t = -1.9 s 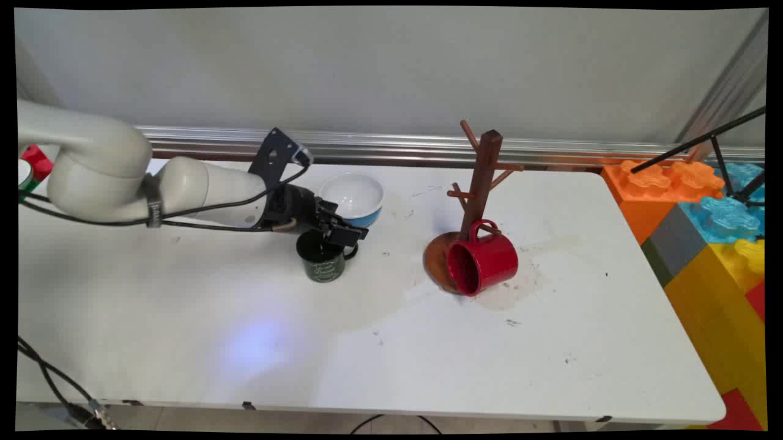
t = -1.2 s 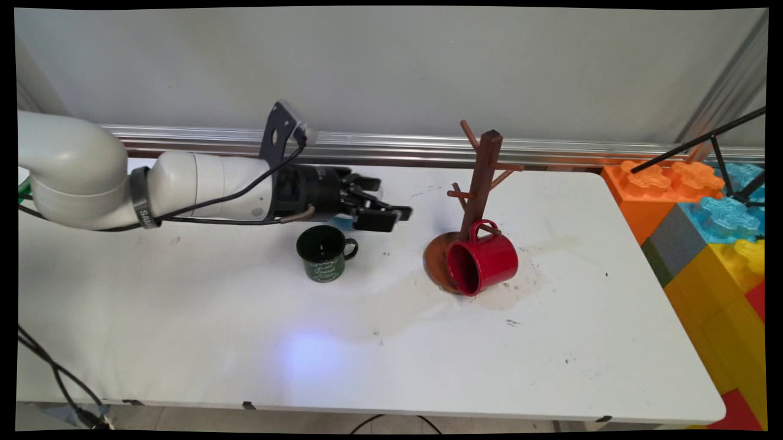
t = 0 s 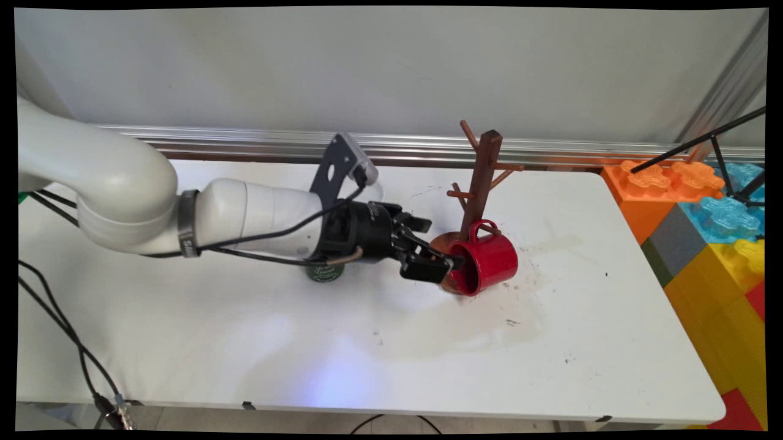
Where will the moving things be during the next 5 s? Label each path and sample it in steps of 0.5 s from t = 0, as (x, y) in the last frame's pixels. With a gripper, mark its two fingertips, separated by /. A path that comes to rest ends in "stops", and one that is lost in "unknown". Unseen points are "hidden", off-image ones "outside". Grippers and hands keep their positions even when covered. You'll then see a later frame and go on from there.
red mug: (483, 260) (483, 260) (483, 260) (483, 260) (483, 260) (483, 260) (485, 258) (488, 256) (496, 258) (507, 264) (513, 266)
black two-finger gripper: (464, 263)/(432, 226) (474, 275)/(441, 239) (485, 287)/(450, 252) (496, 297)/(459, 262) (510, 296)/(475, 264) (511, 292)/(479, 266) (507, 284)/(492, 271) (508, 279)/(502, 273) (517, 282)/(511, 276) (529, 291)/(522, 284) (535, 296)/(529, 288)

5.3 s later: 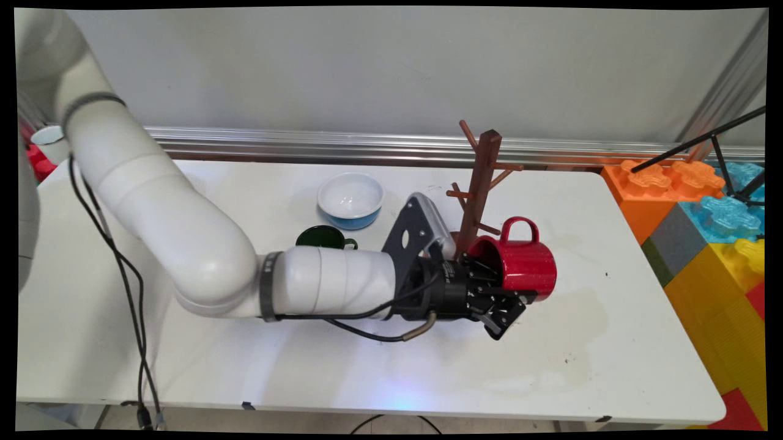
red mug: (514, 264) (511, 261) (503, 254) (490, 242) (477, 231) (454, 224) (432, 217) (407, 214) (375, 219) (344, 231) (316, 247)
black two-finger gripper: (536, 297)/(530, 288) (532, 298)/(527, 289) (521, 294)/(516, 284) (502, 287)/(499, 276) (482, 279)/(481, 268) (458, 271)/(458, 260) (434, 263)/(435, 253) (406, 257)/(408, 248) (373, 260)/(375, 251) (340, 270)/(342, 262) (309, 284)/(311, 276)

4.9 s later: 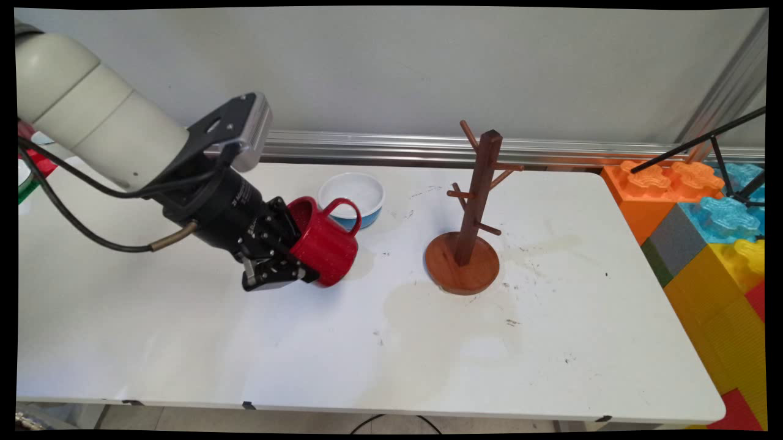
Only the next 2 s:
red mug: (322, 241) (301, 263) (294, 281) (302, 293) (310, 304)
black two-finger gripper: (316, 279)/(318, 270) (292, 299)/(294, 291) (285, 317)/(288, 308) (292, 324)/(294, 316) (300, 332)/(301, 324)

